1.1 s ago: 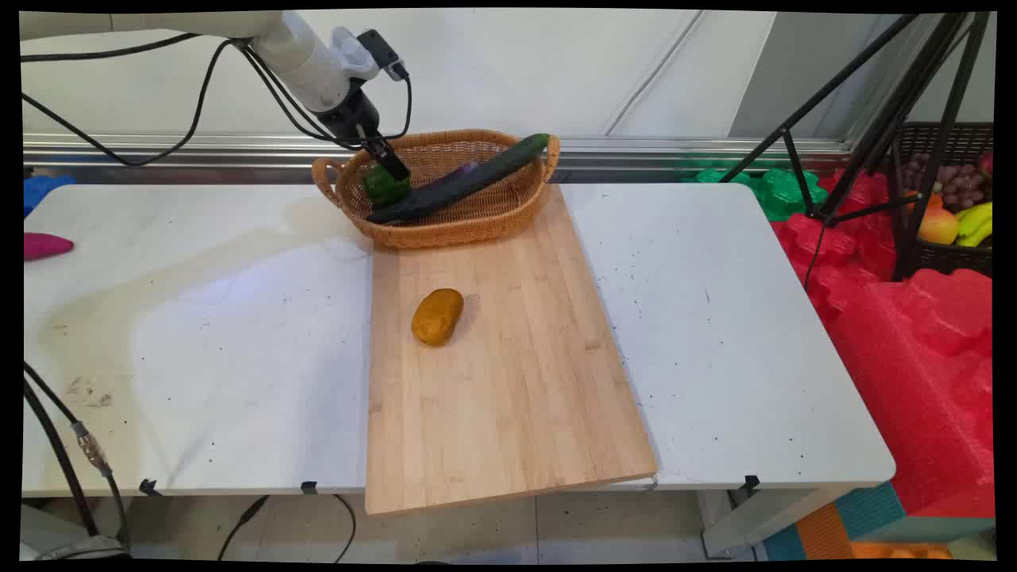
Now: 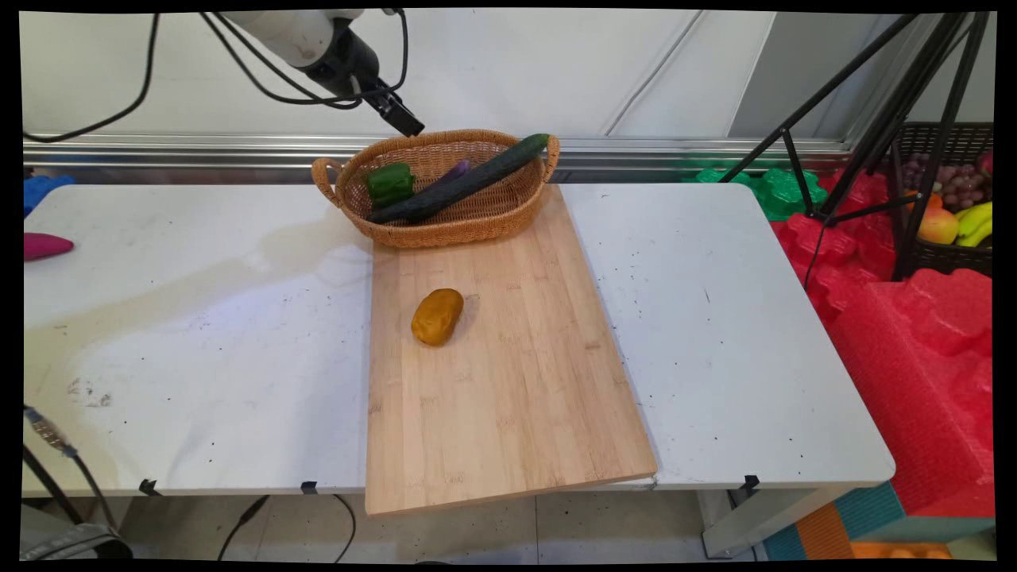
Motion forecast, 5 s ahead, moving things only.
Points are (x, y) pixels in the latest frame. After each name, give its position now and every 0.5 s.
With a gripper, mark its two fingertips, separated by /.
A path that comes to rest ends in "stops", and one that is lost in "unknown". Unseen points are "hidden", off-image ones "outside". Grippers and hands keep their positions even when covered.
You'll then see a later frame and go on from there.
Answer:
yellow-brown potato: (437, 316) (437, 316) (437, 316) (437, 316) (438, 317) (440, 319) (445, 316) (451, 270) (457, 197) (460, 170) (464, 142)
black robot gripper: (416, 133)/(408, 119) (419, 176)/(411, 157) (427, 240)/(418, 217) (445, 291)/(434, 267) (457, 324)/(444, 298) (461, 336)/(446, 308) (457, 329)/(446, 307) (461, 285)/(451, 263) (467, 213)/(457, 193) (471, 183)/(462, 166) (475, 154)/(466, 138)

